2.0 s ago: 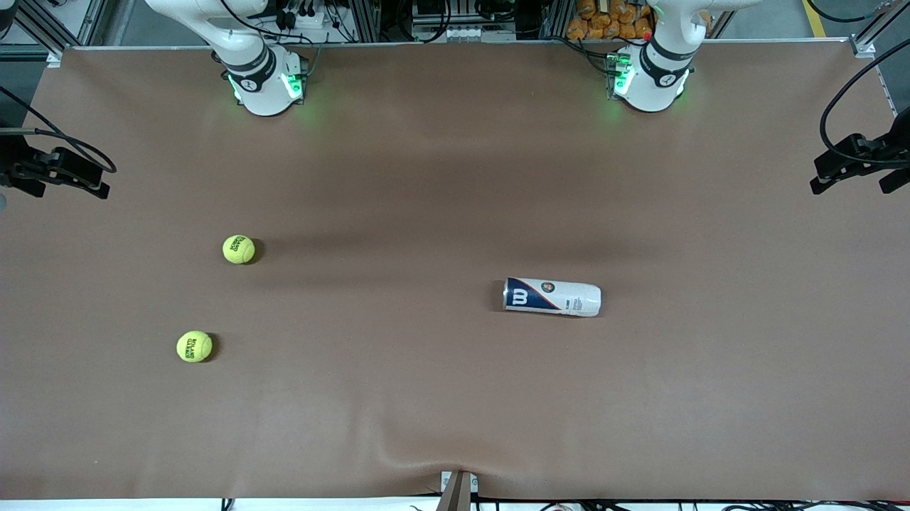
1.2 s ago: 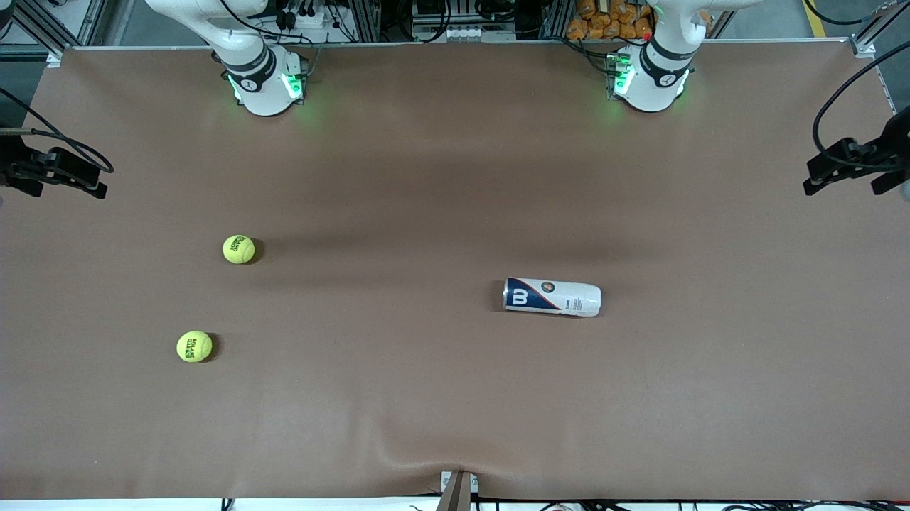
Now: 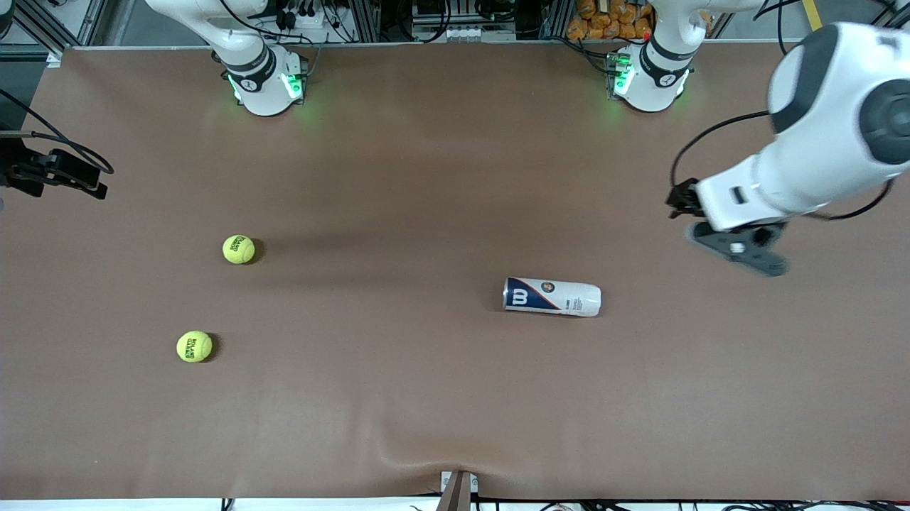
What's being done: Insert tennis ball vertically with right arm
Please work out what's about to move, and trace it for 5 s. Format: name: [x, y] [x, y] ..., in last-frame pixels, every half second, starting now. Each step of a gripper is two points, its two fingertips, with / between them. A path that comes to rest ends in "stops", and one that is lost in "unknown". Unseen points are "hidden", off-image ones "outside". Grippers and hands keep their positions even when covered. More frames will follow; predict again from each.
white and blue tennis ball can: [552, 297] [552, 297] [552, 297] [552, 297] [552, 297] [552, 297] [552, 297] [549, 302] [530, 312] [498, 310] [459, 301]
robot's left gripper: [676, 215]/[726, 237] [630, 245]/[651, 289] [584, 267]/[585, 309] [565, 283]/[565, 323] [560, 285]/[559, 323] [557, 280]/[556, 318] [555, 282]/[552, 318] [555, 293]/[553, 316] [537, 298]/[539, 326] [500, 292]/[505, 322] [472, 299]/[477, 330]
robot's right gripper: [45, 192]/[103, 194] [56, 200]/[113, 202] [102, 258]/[152, 260] [125, 259]/[171, 261] [132, 256]/[177, 258] [146, 250]/[189, 253] [155, 251]/[195, 254] [167, 251]/[206, 254] [185, 250]/[222, 256] [203, 251]/[238, 259] [218, 248]/[252, 256]

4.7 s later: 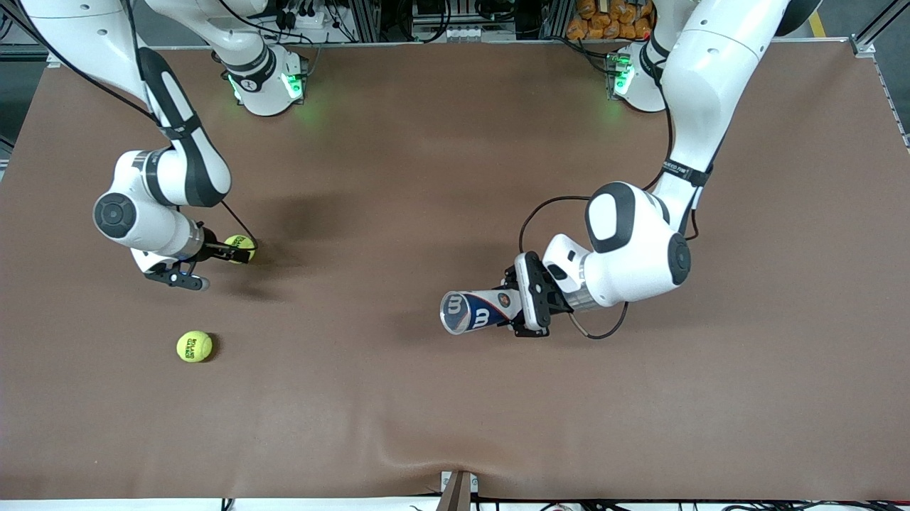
white and blue tennis ball can: [488, 309] [447, 297] [406, 285] [380, 268] [373, 262] stops
yellow tennis ball: [239, 250] [239, 250] [239, 250] [235, 249] [227, 247] [189, 247] [194, 250] [235, 252] [280, 254] [346, 243] [364, 246]
robot's left gripper: [493, 293]/[499, 324] [461, 299]/[467, 330] [401, 274]/[407, 303] [372, 259]/[379, 288] [368, 251]/[375, 279] stops
robot's right gripper: [210, 250]/[244, 258] [219, 247]/[253, 256] [224, 246]/[257, 255] [231, 248]/[255, 254] [220, 247]/[245, 253] [178, 245]/[207, 252] [183, 248]/[211, 257] [229, 248]/[256, 262] [270, 249]/[295, 267] [337, 236]/[364, 253] [352, 237]/[379, 252]

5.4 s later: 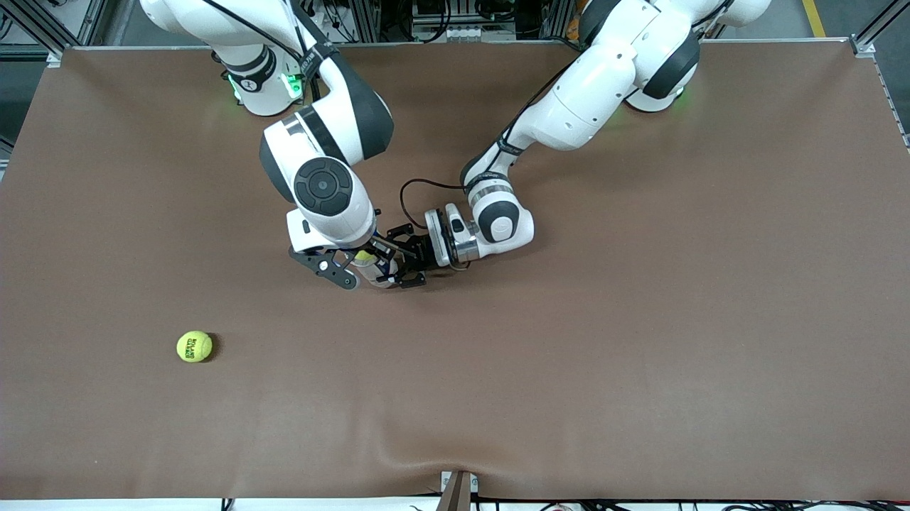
yellow tennis ball: [195, 346] [195, 346] [195, 346] [195, 346] [195, 346] [195, 346] [195, 346] [204, 346] [215, 341] [260, 298] [334, 246]
robot's right gripper: [349, 236]/[379, 253] [334, 239]/[372, 262] [222, 269]/[265, 288] [175, 321]/[219, 327] [149, 346]/[190, 346] [169, 346]/[206, 348] [177, 344]/[213, 345] [184, 345]/[209, 346] [204, 340]/[230, 344] [245, 294]/[275, 301] [334, 227]/[365, 237]

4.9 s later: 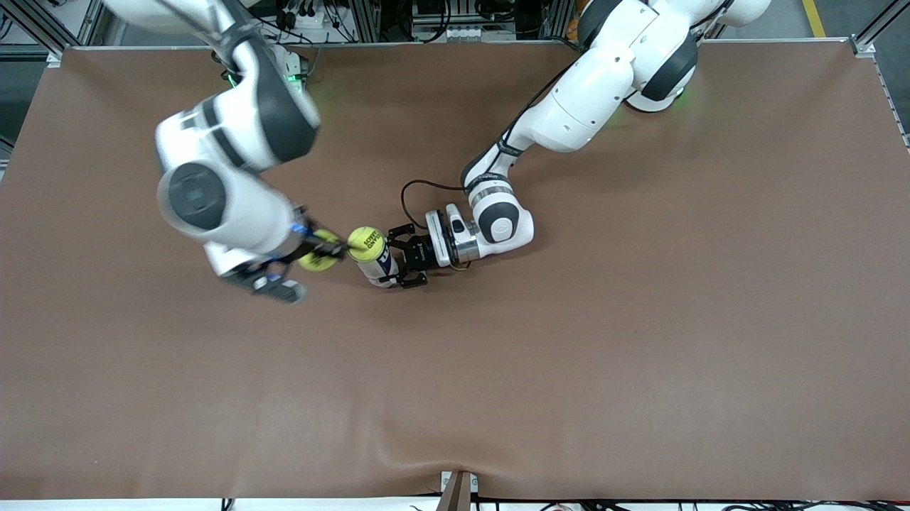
yellow tennis ball: [367, 244] [367, 244] [373, 258] [377, 267] stops
yellow tennis ball: [320, 250] [371, 234] [370, 245] [371, 252] stops
robot's left gripper: [372, 251]/[379, 280] [372, 251]/[379, 280] [372, 251]/[379, 280] [372, 251]/[379, 280] [373, 251]/[379, 280] [377, 250]/[386, 286] [388, 240]/[397, 275] [429, 228]/[438, 265] [500, 232]/[502, 270] [589, 232]/[585, 272] [667, 239]/[664, 281]
robot's right gripper: [306, 243]/[337, 253] [362, 206]/[391, 217] [357, 226]/[385, 238] [350, 233]/[381, 248] [348, 232]/[387, 250] [296, 249]/[338, 265] [206, 255]/[251, 266] [119, 232]/[168, 235] [67, 189]/[124, 187] [45, 177]/[103, 177] [45, 180]/[103, 182]

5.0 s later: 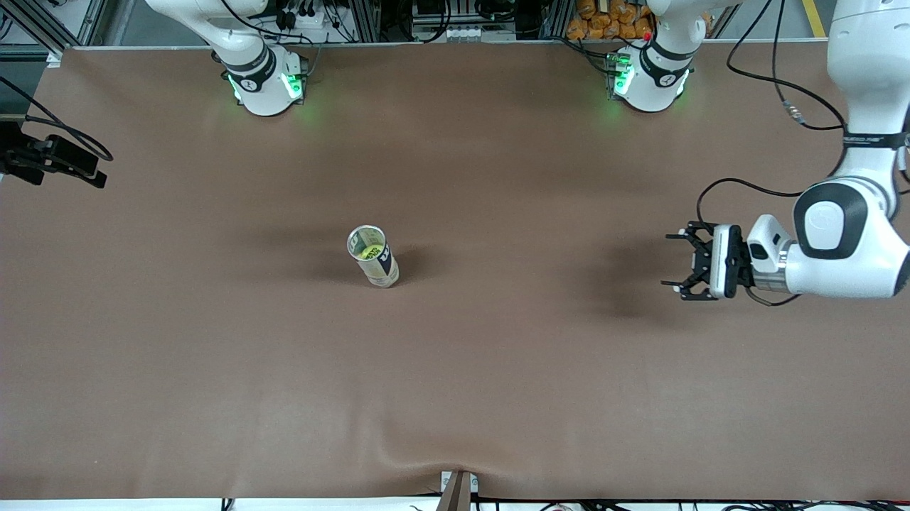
robot's left gripper: [667, 239]/[664, 281] [703, 252]/[715, 295] [732, 241]/[766, 274] [817, 231]/[875, 247] [826, 171]/[893, 168] [828, 157]/[893, 153] [824, 155]/[889, 152] [826, 156]/[891, 153] [795, 159]/[859, 160] [797, 159]/[862, 160] [802, 158]/[868, 159]

